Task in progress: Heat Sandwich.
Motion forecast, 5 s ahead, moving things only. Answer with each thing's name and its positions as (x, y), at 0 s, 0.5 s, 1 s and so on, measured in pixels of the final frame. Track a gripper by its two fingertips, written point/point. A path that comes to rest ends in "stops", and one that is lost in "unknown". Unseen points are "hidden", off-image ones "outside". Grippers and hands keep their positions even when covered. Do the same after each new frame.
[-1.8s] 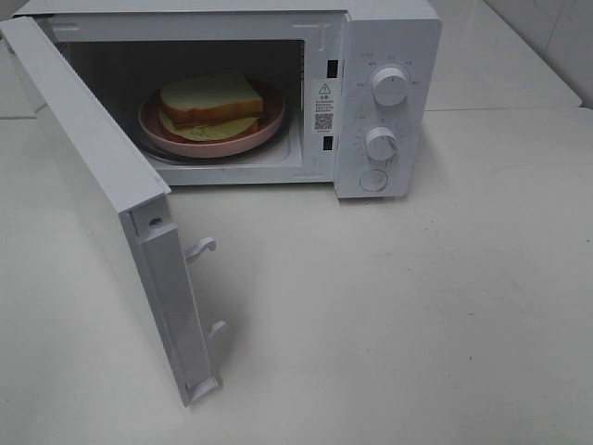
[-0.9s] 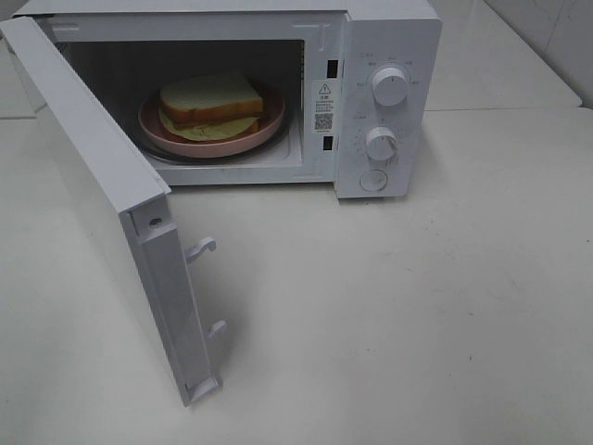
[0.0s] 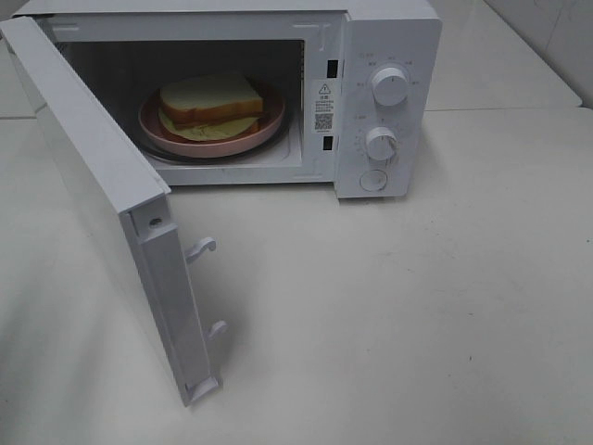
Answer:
white microwave door: (106, 188) (106, 188) (108, 188) (128, 174) (169, 143) (186, 127) (187, 122) (188, 117) (188, 113) stops
left gripper: outside outside outside (80, 132)/(87, 138) (151, 116)/(161, 117) (196, 103)/(207, 103) (222, 92)/(233, 92) (249, 80)/(260, 80) (253, 73)/(264, 73) (251, 70)/(262, 70) (297, 58)/(309, 59)

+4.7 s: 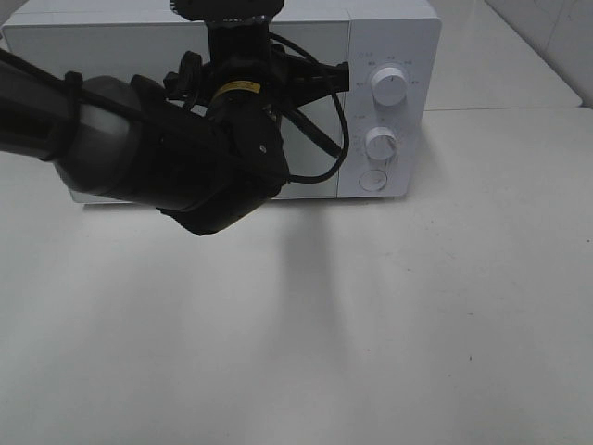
left gripper: (252, 69)/(263, 69) (327, 51)/(340, 52) (364, 64)/(376, 68) (347, 111)/(356, 119) outside outside outside outside outside outside outside

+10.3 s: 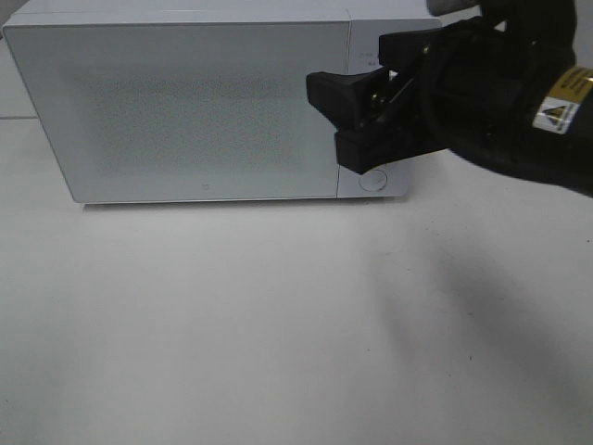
right gripper: (310, 85)/(383, 46) (307, 120)/(397, 104) (327, 155)/(422, 151) (335, 168)/(418, 164) (339, 160)/(417, 158) (343, 153)/(414, 150) (349, 146)/(409, 144) (362, 145)/(399, 144) (371, 139)/(390, 149) (379, 133)/(383, 156) (385, 128)/(377, 166)

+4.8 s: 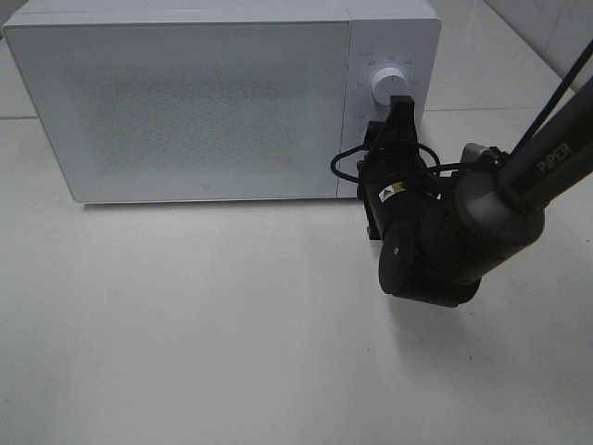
right gripper: (384, 129)/(378, 159) (386, 126)/(376, 176) (388, 124)/(373, 193) (392, 124)/(374, 203) (401, 134)/(387, 190) (404, 146)/(398, 178) (388, 164)/(404, 172) (389, 178)/(423, 162) (461, 174)/(491, 135) outside outside

